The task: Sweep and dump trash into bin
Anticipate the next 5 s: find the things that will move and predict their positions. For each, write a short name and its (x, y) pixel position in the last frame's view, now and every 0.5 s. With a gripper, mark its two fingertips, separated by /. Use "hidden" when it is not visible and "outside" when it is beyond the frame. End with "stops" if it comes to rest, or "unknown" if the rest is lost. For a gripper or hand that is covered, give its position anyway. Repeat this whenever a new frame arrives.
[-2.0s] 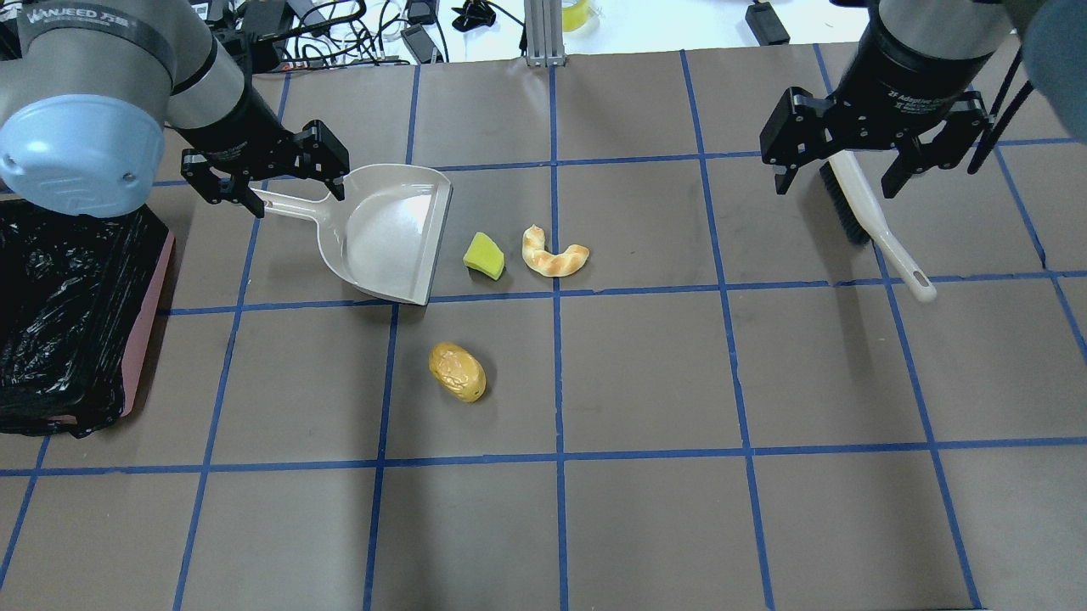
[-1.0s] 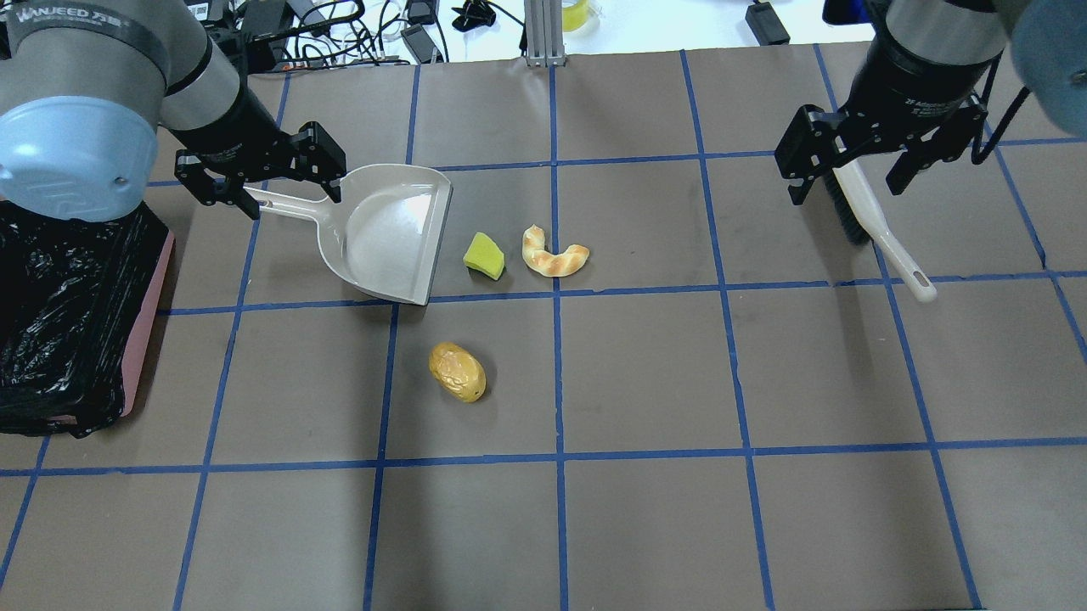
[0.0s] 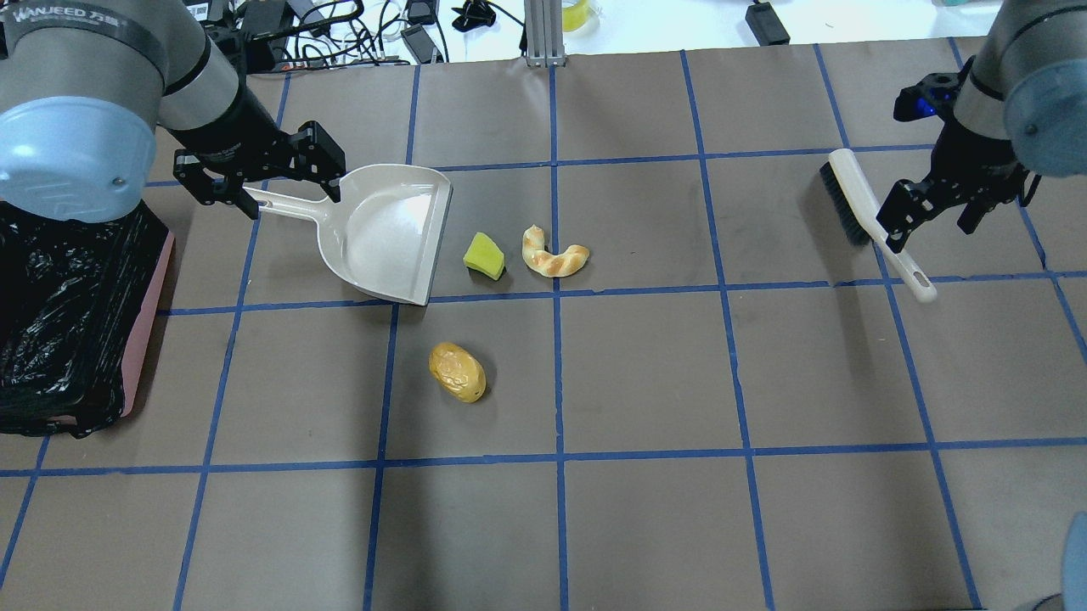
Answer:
white hand brush with black bristles: (871, 217) (871, 217) (871, 217) (871, 217) (867, 216) (849, 199) (817, 183) (764, 180) (699, 204) (626, 242) (549, 253)
curved croissant: (554, 255) (554, 255) (554, 255) (554, 255) (554, 255) (554, 255) (554, 255) (554, 255) (554, 255) (554, 255) (517, 255)
robot's right gripper: (894, 244)/(962, 227) (888, 280)/(949, 263) (887, 289)/(944, 272) (890, 286)/(942, 271) (906, 283)/(924, 277) (909, 268)/(928, 264) (814, 248)/(834, 245) (773, 250)/(793, 248) (703, 275)/(724, 274) (622, 313)/(642, 314) (548, 323)/(567, 325)

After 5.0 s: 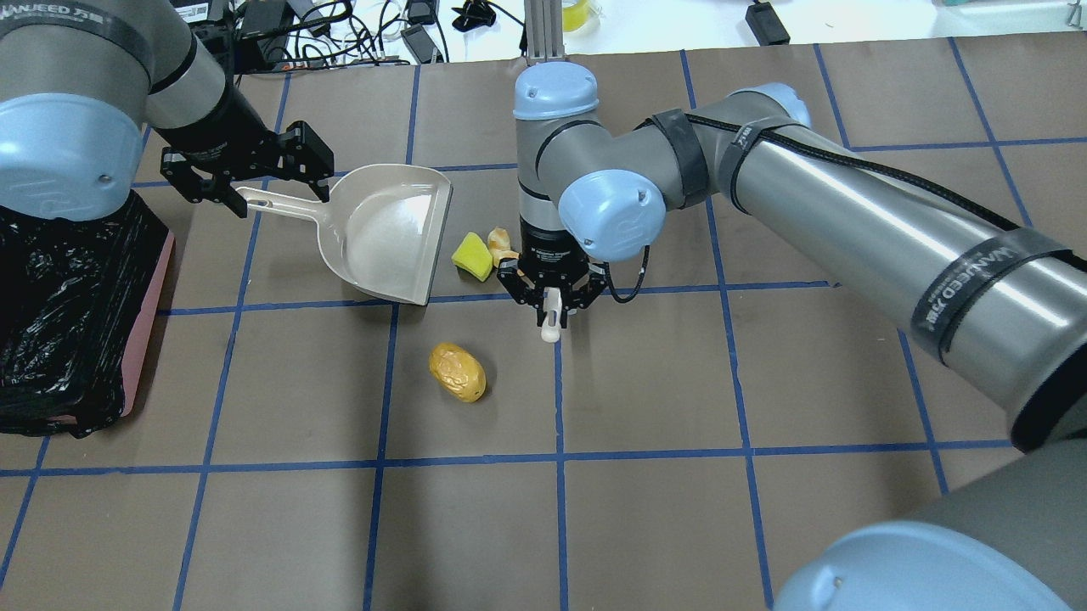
white hand brush with black bristles: (543, 253) (528, 241) stops
robot's left gripper: (251, 212)/(326, 197) (220, 209)/(294, 196) (203, 207)/(277, 195) (179, 207)/(253, 197) (156, 206)/(227, 200) (123, 200)/(189, 204) (125, 191)/(187, 199) (149, 185)/(205, 193) (190, 161)/(218, 201) (243, 155)/(245, 206) (263, 170)/(256, 220)
robot's right gripper: (545, 321)/(564, 323) (527, 308)/(546, 309) stops

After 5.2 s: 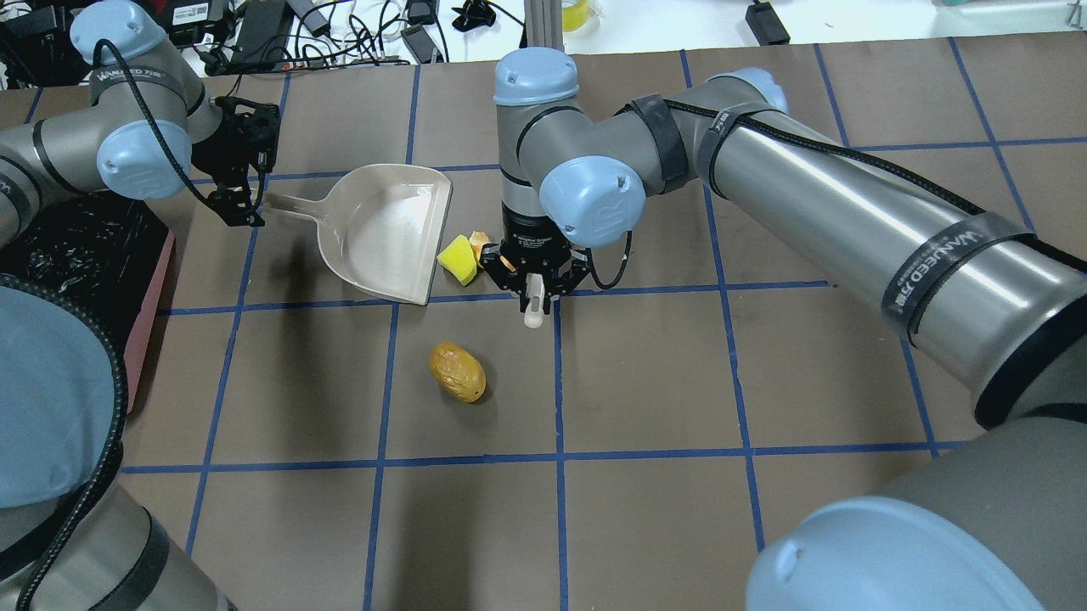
white dustpan: (374, 229) (374, 229) (377, 226) (386, 218) (386, 220) (386, 222) (387, 223) (387, 224) (387, 224) (384, 232) (373, 257)
white hand brush with black bristles: (525, 238) (525, 238) (518, 241) (492, 242) (446, 221) (430, 205) (423, 190) (478, 203) (582, 239) (639, 281) (599, 338)
yellow sponge piece: (457, 260) (457, 260) (452, 251) (433, 231) (406, 238) (392, 241) (382, 243) (377, 244) (376, 244) (371, 252) (358, 274)
curved croissant: (493, 256) (493, 256) (487, 250) (474, 234) hidden hidden (411, 227) (411, 227) (411, 227) (408, 236) (397, 263)
robot's left gripper: (266, 175)/(259, 224) (273, 188)/(268, 226) (282, 204)/(279, 222) (288, 205)/(285, 223) (289, 209)/(286, 226) (289, 210)/(286, 228) (289, 212)/(286, 229) (290, 212)/(287, 230) (290, 212)/(287, 230) (287, 211)/(284, 229) (272, 228)/(267, 246)
robot's right gripper: (527, 307)/(546, 309) (526, 308)/(545, 309) (511, 315)/(529, 318) (484, 303)/(503, 307) (426, 285)/(445, 290) (376, 266)/(395, 272) (387, 257)/(408, 263) (493, 240)/(515, 244) (627, 248)/(649, 251) (623, 374)/(647, 376) (583, 430)/(607, 431)

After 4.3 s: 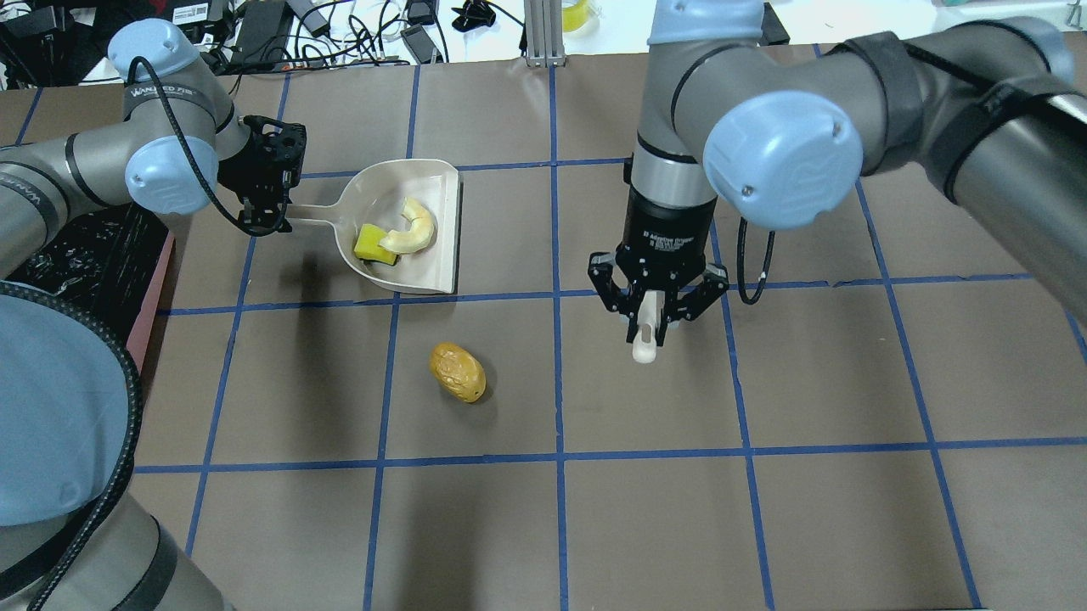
white dustpan: (387, 224) (377, 249) (367, 275) (372, 325) (375, 334) (377, 336) (377, 336) (377, 336) (377, 336) (372, 332) (374, 323)
white hand brush with black bristles: (652, 263) (612, 319) (572, 375) (520, 426) (472, 438) (433, 400) (404, 368) (425, 331) (519, 259) (698, 183) (817, 172)
yellow sponge piece: (375, 244) (362, 267) (350, 291) (351, 341) (355, 350) (357, 351) (349, 343) (349, 341) (350, 341) stops
curved croissant: (411, 227) (401, 254) (391, 282) (395, 332) (401, 341) (398, 344) hidden (384, 321) (384, 321) (381, 317) (382, 309)
orange-brown oval bread roll: (457, 372) (457, 372) (457, 372) (457, 372) (453, 372) hidden hidden (404, 363) (406, 362) (404, 358) (409, 345)
robot's left gripper: (289, 212)/(286, 230) (274, 220)/(270, 238) (262, 252)/(255, 271) (263, 295)/(256, 315) (268, 307)/(261, 327) stops
robot's right gripper: (632, 335)/(655, 338) (591, 420)/(614, 421) (564, 453)/(588, 455) (530, 492)/(553, 494) (485, 504)/(507, 507) (435, 470)/(456, 474) (390, 430)/(411, 434) (426, 404)/(448, 407) (518, 331)/(540, 333) (686, 253)/(707, 255) (823, 238)/(844, 238)

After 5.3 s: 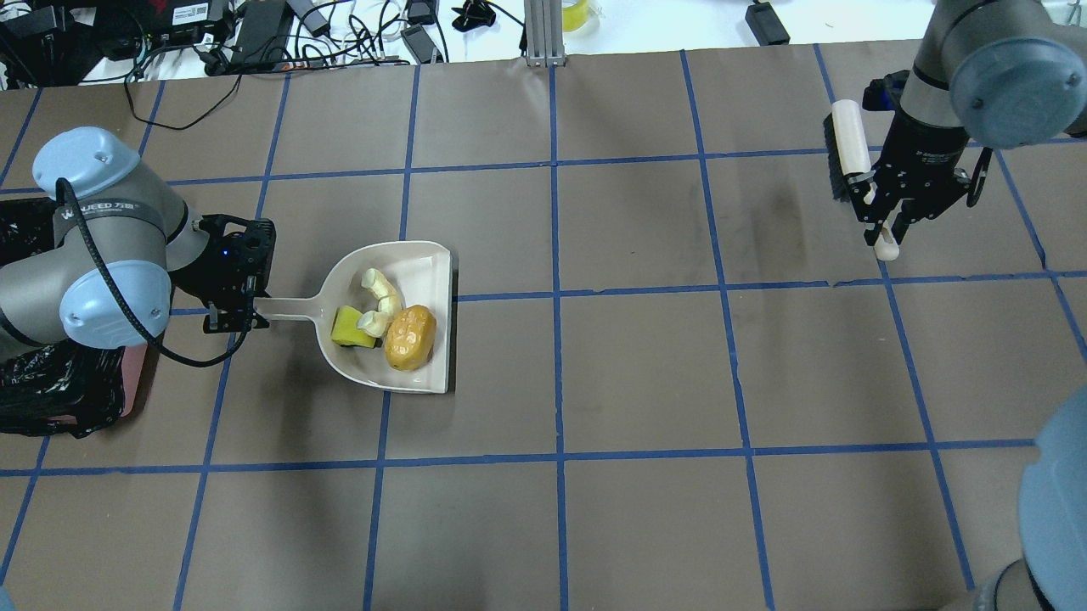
white dustpan: (372, 316) (361, 301) (341, 289) (319, 278) (229, 260) (134, 242) (64, 241) (34, 265) (4, 289) hidden hidden
white hand brush with black bristles: (859, 173) (878, 196) (878, 202) stops
yellow sponge piece: (352, 326) (341, 315) (322, 306) (302, 298) (213, 286) (117, 274) (59, 266) hidden hidden hidden hidden
curved croissant: (380, 302) (367, 290) (343, 279) (318, 269) (227, 256) (129, 242) (71, 234) hidden hidden hidden hidden
orange-brown oval bread roll: (409, 336) (399, 321) (378, 308) (357, 295) (270, 280) (178, 265) (122, 256) hidden hidden hidden hidden
robot's left gripper: (268, 305)/(265, 326) (258, 301)/(256, 322) (230, 297)/(229, 318) (194, 291)/(195, 312) (78, 264)/(80, 285) outside outside outside outside outside outside
robot's right gripper: (871, 240)/(892, 240) (900, 256)/(920, 255) (899, 267)/(919, 265) (889, 252)/(940, 245) (891, 195)/(965, 186) (844, 159)/(930, 150) (757, 147)/(853, 145) (733, 153)/(831, 152) stops

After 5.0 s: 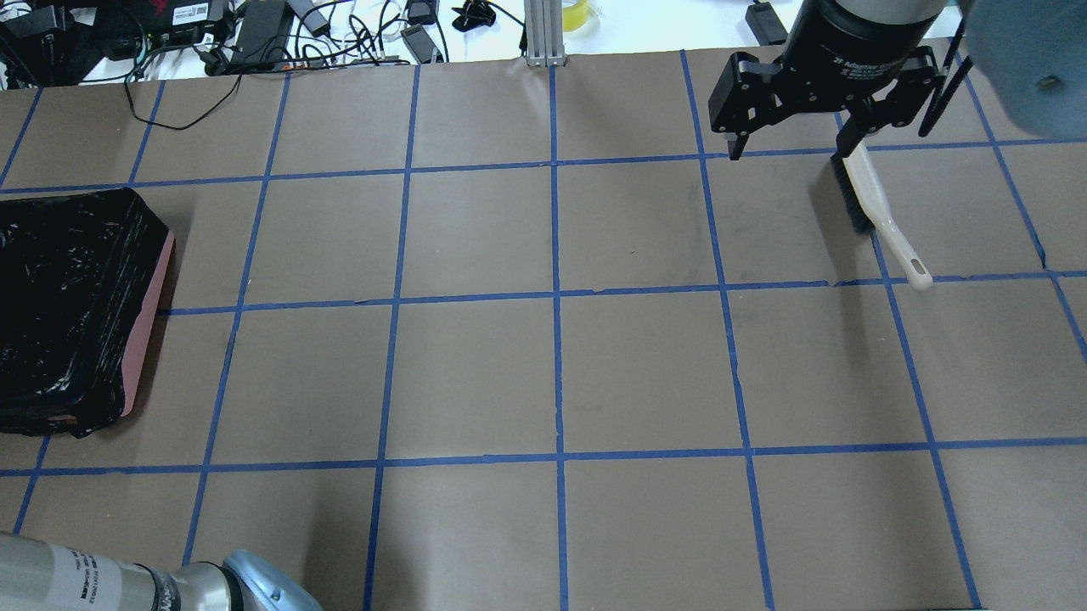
white dustpan: hidden hidden hidden hidden (3, 263) (7, 264) (5, 227) (25, 195) (96, 185) (209, 180) (322, 175)
robot's left gripper: outside outside outside outside outside outside outside outside outside (156, 141)/(155, 164) (251, 172)/(249, 193)

